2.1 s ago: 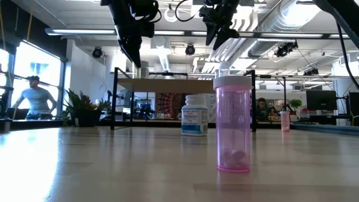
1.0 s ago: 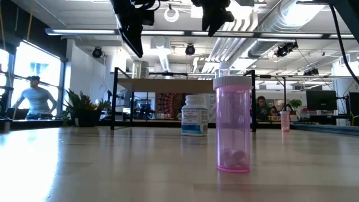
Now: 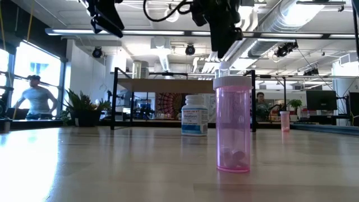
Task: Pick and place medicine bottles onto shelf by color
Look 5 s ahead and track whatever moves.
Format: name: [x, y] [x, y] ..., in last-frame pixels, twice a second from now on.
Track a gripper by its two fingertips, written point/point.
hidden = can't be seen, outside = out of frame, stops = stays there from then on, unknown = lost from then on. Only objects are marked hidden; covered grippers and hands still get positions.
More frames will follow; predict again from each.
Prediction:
white bottle with blue label: [195, 116] [195, 116] [195, 116] [195, 116] [194, 116] [194, 99] [179, 55] [184, 42] [196, 49] [198, 58] [200, 67]
robot's left gripper: [122, 37]/[124, 31] [123, 32]/[125, 24] [123, 31]/[125, 23] [123, 31]/[125, 23] [123, 32]/[125, 25] [123, 32]/[125, 25] [123, 33]/[125, 26] [126, 32]/[128, 27] stops
robot's right gripper: [215, 53]/[220, 59] [211, 71]/[216, 78] [193, 76]/[199, 82] [192, 101]/[199, 102] [193, 103]/[197, 105] [192, 85]/[195, 89] [179, 36]/[180, 43] [185, 31]/[187, 34] [198, 42]/[198, 43] [203, 53]/[201, 54] [203, 65]/[200, 66]

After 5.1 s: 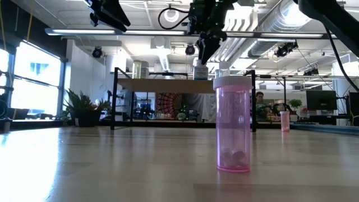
robot's left gripper: [127, 31]/[130, 27] [127, 31]/[130, 27] [127, 31]/[130, 27] [127, 30]/[131, 25] [127, 32]/[129, 20] [103, 24]/[96, 5] [72, 19]/outside [65, 17]/outside [42, 22]/outside [9, 51]/outside outside
robot's right gripper: [202, 65]/[200, 66] [202, 65]/[199, 66] [200, 61]/[197, 62] [200, 51]/[199, 53] [194, 33]/[197, 39] [193, 21]/[199, 28] [197, 8]/[204, 18] [218, 6]/[224, 19] [210, 3]/[220, 16] [198, 15]/[209, 25] [199, 2]/[209, 14]

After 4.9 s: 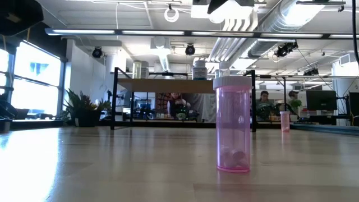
yellow pill bottle: hidden hidden hidden [2, 97] [104, 62] [136, 49] [154, 40] [161, 52] [164, 68] [164, 70] [163, 72]
robot's left gripper: outside outside outside [46, 99]/[22, 96] [118, 63]/[112, 58] [142, 46]/[141, 43] [152, 33]/[152, 32] [159, 45]/[159, 44] [163, 62]/[163, 61] [164, 66]/[165, 66] [162, 68]/[162, 67]
robot's right gripper: [198, 3]/[209, 15] [199, 2]/[209, 13] [199, 2]/[209, 13] outside/[209, 2] outside outside/[211, 3] [203, 4]/[213, 11] [204, 7]/[214, 13] stops

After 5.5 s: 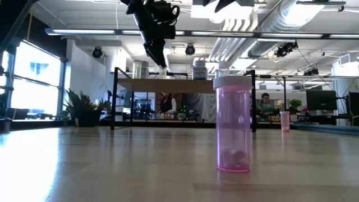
robot's left gripper: [162, 68]/[163, 66] [161, 55]/[162, 54] [162, 42]/[163, 38] [165, 38]/[165, 32] [166, 40]/[167, 32] [165, 20]/[164, 10] [167, 14]/[165, 2] [167, 15]/[166, 4] [166, 18]/[165, 8] [162, 26]/[161, 18] [157, 31]/[156, 23]
robot's right gripper: [204, 7]/[214, 14] [206, 1]/[214, 10] [237, 42]/[247, 46] [284, 45]/[298, 55] [350, 26]/outside outside outside outside outside outside [310, 18]/[319, 26]

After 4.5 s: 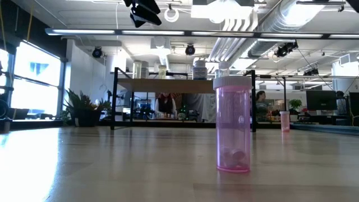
teal pill bottle: hidden [305, 33] [220, 33] [225, 44] [230, 55] [233, 66] [232, 72] [232, 76] stops
robot's left gripper: [162, 26]/[161, 18] [157, 31]/[156, 23] [155, 36]/[155, 30] [152, 41]/[153, 35] [150, 43]/[152, 38] stops
robot's right gripper: outside [310, 18]/[319, 26] [224, 23]/[229, 28] [209, 27]/[212, 31] [231, 41]/[234, 42] [234, 58]/[236, 59] [232, 64]/[234, 65] [232, 70]/[235, 71] [232, 70]/[236, 72] [232, 70]/[236, 71] [235, 57]/[239, 58]

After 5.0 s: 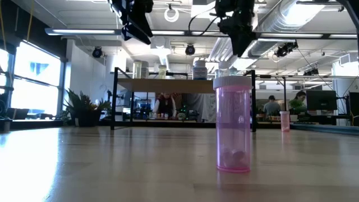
robot's left gripper: [150, 44]/[152, 38] [152, 37]/[154, 28] [163, 5]/outside outside outside [224, 24]/outside [230, 81]/[227, 70] [237, 85]/[235, 77] [239, 109]/[239, 106] [243, 112]/[246, 110] [245, 110]/[247, 108]
robot's right gripper: [235, 57]/[239, 58] [238, 32]/[243, 34] [241, 17]/[246, 20] [237, 9]/[243, 14] [235, 7]/[240, 12] stops

